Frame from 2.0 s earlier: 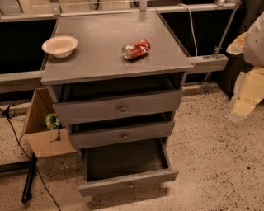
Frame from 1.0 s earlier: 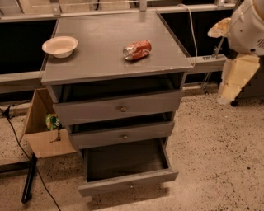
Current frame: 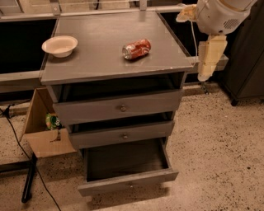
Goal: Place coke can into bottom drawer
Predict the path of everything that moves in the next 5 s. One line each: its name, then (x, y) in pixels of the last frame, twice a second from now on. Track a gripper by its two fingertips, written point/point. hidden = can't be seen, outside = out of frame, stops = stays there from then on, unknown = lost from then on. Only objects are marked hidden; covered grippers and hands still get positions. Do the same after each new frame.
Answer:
robot gripper: (202, 79)/(177, 20) (193, 72)/(167, 11) (181, 62)/(152, 4) (171, 52)/(143, 2) (163, 44)/(132, 1) (158, 44)/(130, 3) (154, 47)/(127, 7) (115, 44)/(95, 8) (87, 42)/(68, 9) (78, 42)/(60, 9) (77, 42)/(59, 9)

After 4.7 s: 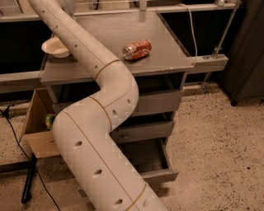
robot gripper: (78, 42)/(59, 9) (77, 42)/(58, 9) (74, 42)/(56, 9) (71, 43)/(52, 10) (68, 44)/(49, 11) (66, 45)/(47, 12) (64, 45)/(46, 12) (62, 45)/(43, 12) (59, 45)/(40, 12) (58, 46)/(39, 13) (57, 46)/(38, 13)

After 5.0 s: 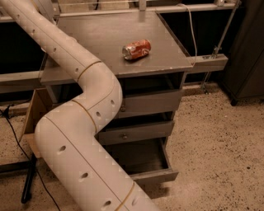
black metal stand: (24, 173) (24, 173) (24, 173) (24, 173) (24, 173) (24, 173) (24, 173) (24, 173) (24, 173) (25, 176) (27, 183)
robot gripper: (57, 46)/(38, 13) (56, 45)/(37, 13) (55, 45)/(36, 12) (55, 43)/(35, 10) (60, 35)/(39, 4) (67, 27)/(43, 0) (75, 21)/(49, 0) (79, 25)/(52, 0) (86, 27)/(61, 0) (90, 29)/(70, 0) (91, 35)/(76, 1)

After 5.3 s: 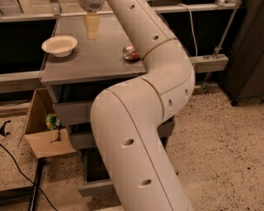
robot gripper: (92, 39)/(81, 1) (94, 40)/(82, 2) (98, 44)/(84, 6) (112, 43)/(99, 4) (126, 42)/(114, 2) (136, 42)/(125, 2) (141, 49)/(130, 4) (139, 55)/(125, 13) (137, 58)/(122, 17) (136, 62)/(124, 21) (136, 63)/(127, 23)

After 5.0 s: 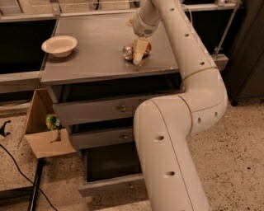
red coke can: (137, 50) (137, 50) (137, 50) (137, 50) (137, 50) (138, 51) (139, 52) (136, 49) (134, 47) (136, 39) (138, 30)
robot gripper: (136, 63)/(127, 23) (136, 63)/(128, 27) (136, 63)/(129, 31) (136, 63)/(130, 36) (136, 62)/(132, 41) (137, 64)/(133, 43) (136, 64)/(132, 44) (133, 60)/(129, 42) (131, 59)/(127, 40) (133, 50)/(128, 32) (135, 42)/(130, 23)

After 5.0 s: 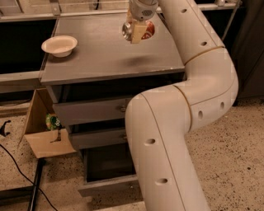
red coke can: (138, 30) (143, 22) (148, 5) (144, 3) (146, 7) (154, 23) (158, 44) (152, 73) (151, 82) (152, 87) (153, 94)
robot gripper: (135, 42)/(130, 23) (138, 34)/(134, 13) (141, 17)/(139, 0) (136, 15)/(135, 0) (138, 21)/(137, 0) (145, 39)/(144, 14) (150, 60)/(147, 32) (144, 87)/(142, 61) (143, 97)/(141, 70) (144, 101)/(142, 75) (146, 107)/(144, 84)

